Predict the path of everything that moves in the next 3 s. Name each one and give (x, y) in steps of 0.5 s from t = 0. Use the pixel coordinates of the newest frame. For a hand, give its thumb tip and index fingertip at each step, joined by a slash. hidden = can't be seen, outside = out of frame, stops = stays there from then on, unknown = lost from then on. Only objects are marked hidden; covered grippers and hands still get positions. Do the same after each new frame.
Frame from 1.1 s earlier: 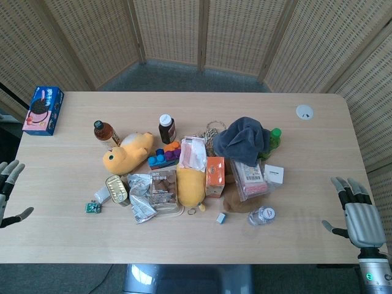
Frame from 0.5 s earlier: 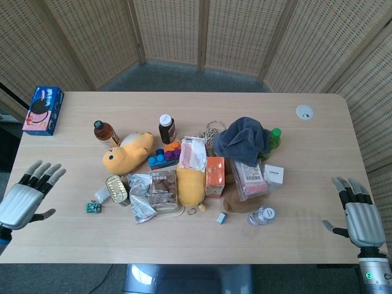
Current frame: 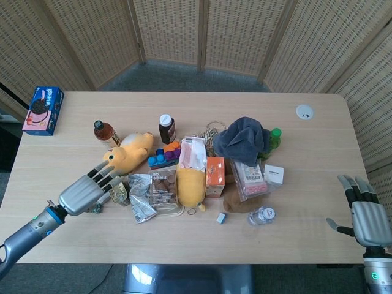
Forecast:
gold metal tin can: (118, 190) (118, 190) (118, 191) (117, 192) (113, 184) (108, 169) (107, 160)
silver foil pouch: (141, 197) (141, 197) (140, 199) (138, 203) (138, 197) (138, 187) (137, 186)
left robot hand: (100, 209)/(123, 178) (108, 207)/(134, 182) (112, 205)/(133, 185) (116, 204)/(130, 191) (116, 197)/(132, 185) (115, 184)/(133, 170) (115, 175)/(135, 159)

